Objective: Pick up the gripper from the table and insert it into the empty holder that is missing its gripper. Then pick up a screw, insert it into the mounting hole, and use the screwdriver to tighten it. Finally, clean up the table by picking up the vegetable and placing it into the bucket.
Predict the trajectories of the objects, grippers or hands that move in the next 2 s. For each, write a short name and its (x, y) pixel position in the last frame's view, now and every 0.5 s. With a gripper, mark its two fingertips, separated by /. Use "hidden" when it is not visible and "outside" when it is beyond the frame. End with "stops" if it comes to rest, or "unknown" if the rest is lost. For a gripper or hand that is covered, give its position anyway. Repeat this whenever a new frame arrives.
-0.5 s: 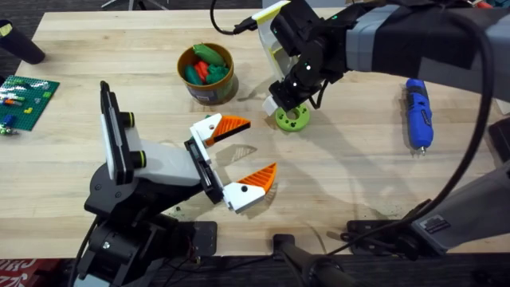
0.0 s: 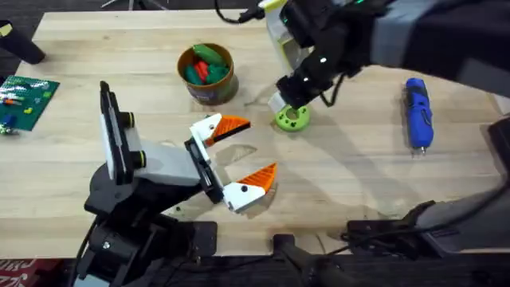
right gripper: (273, 108)/(277, 96) (296, 106)/(299, 96) (284, 132)/(287, 116) stops

